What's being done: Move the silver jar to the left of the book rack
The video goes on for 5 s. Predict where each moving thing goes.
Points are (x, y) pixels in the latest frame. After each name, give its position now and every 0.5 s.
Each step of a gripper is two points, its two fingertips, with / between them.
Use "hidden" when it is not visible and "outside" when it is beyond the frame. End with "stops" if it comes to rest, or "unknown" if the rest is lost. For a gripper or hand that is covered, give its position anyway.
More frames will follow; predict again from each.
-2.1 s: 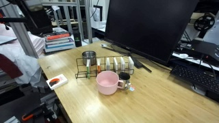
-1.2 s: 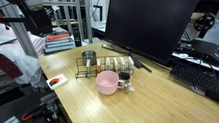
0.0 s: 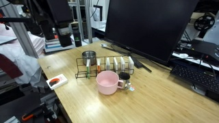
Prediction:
gripper: (67, 45)/(52, 40) (67, 48)/(53, 41) (85, 60)/(71, 51) (103, 66)/(92, 56) (115, 70)/(107, 59) (115, 69)/(107, 59) (115, 70)/(112, 59) (123, 77)/(126, 66) (124, 78)/(129, 68) (122, 81)/(129, 71) (124, 83)/(136, 77)

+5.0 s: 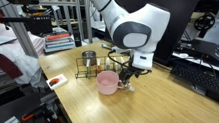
small silver jar with handle: (125, 81) (125, 81) (125, 81) (125, 81) (124, 81) (125, 81) (128, 79) (131, 77) (130, 66) (128, 56) (119, 50)
gripper: (124, 83)/(136, 77) (125, 83)/(137, 78) (124, 85)/(137, 81) (126, 87)/(139, 82) (126, 88)/(138, 84) (129, 88)/(135, 86) (132, 87)/(135, 86) (139, 83)/(141, 82) (143, 78)/(145, 77) (137, 62)/(139, 60) (121, 43)/(123, 42)

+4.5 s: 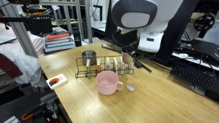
small silver jar with handle: (128, 55) (118, 50) (109, 45) (102, 41) (105, 46) (108, 51) (106, 55) (106, 58) (107, 59) (108, 60) (108, 61)
gripper: (136, 60)/(139, 59) (120, 42)/(122, 41) (111, 38)/(112, 36) (111, 42)/(112, 41) (113, 46)/(113, 45) (116, 50)/(117, 49) (113, 57)/(114, 56) (113, 59)/(114, 59) (113, 60)/(114, 60) (114, 60)/(115, 58) (116, 59)/(118, 54)

